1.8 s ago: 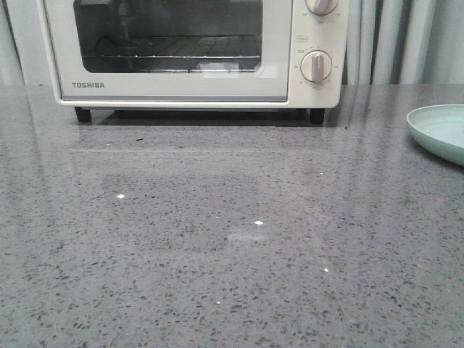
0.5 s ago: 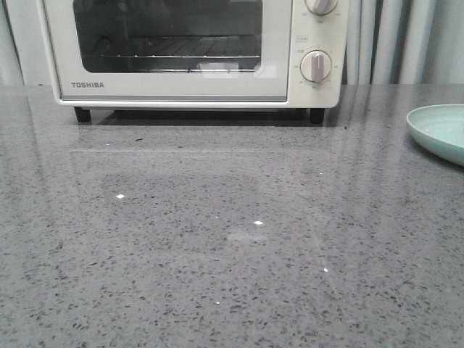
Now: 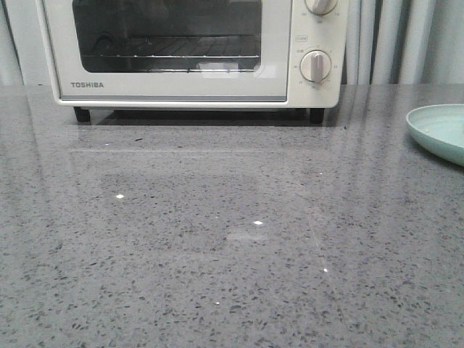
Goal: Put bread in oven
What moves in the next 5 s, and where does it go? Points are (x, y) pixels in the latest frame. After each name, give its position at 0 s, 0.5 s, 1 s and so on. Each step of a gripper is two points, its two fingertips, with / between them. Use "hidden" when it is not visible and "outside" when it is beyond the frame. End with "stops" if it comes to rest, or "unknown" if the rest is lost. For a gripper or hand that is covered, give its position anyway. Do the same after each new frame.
oven door with glass window: (170, 35) (170, 35) (170, 35) (170, 35) (170, 35) (170, 35) (170, 35) (170, 35) (166, 64) (161, 112) (160, 122)

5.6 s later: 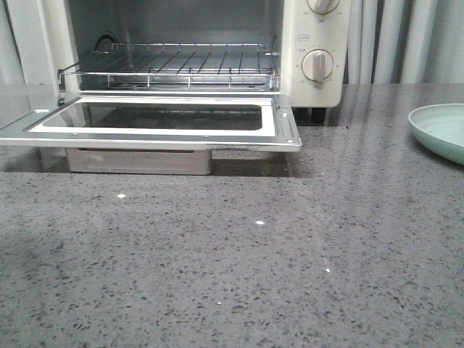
golden croissant bread: hidden hidden hidden hidden hidden (369, 18) (225, 21) (196, 17) (192, 31) (188, 46) (188, 46)
black gripper: outside outside outside outside outside outside outside outside outside (165, 35)/(204, 3) (139, 33)/(145, 21)

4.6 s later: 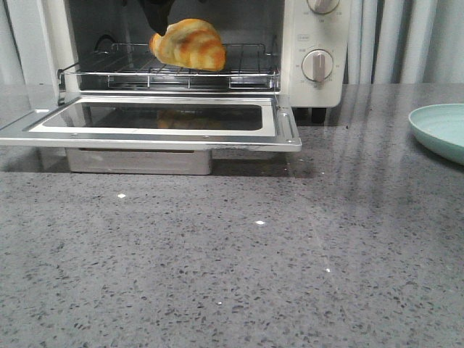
black gripper: (162, 35)/(202, 2) (138, 33)/(144, 21) outside outside (89, 25)/(103, 17) outside outside outside outside outside outside

